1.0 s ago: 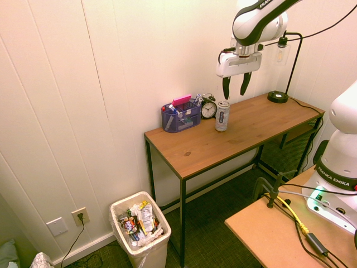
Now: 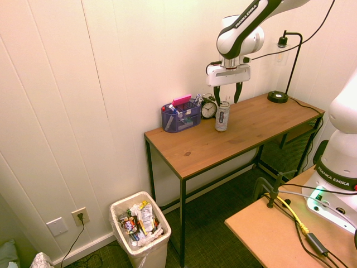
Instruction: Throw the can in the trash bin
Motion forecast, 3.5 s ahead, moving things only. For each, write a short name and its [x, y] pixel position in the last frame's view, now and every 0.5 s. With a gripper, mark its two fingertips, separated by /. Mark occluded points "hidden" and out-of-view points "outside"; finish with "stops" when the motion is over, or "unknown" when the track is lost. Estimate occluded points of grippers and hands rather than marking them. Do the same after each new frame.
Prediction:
silver beverage can: [222, 116] [222, 116] [223, 116] [216, 117] [178, 120] [143, 124] [138, 146] [136, 157]
robot gripper: [219, 106]/[235, 103] [219, 107]/[233, 105] [218, 109]/[231, 106] [210, 111]/[222, 107] [172, 115]/[184, 109] [135, 120]/[149, 111] [130, 142]/[142, 133] [127, 154]/[138, 145]

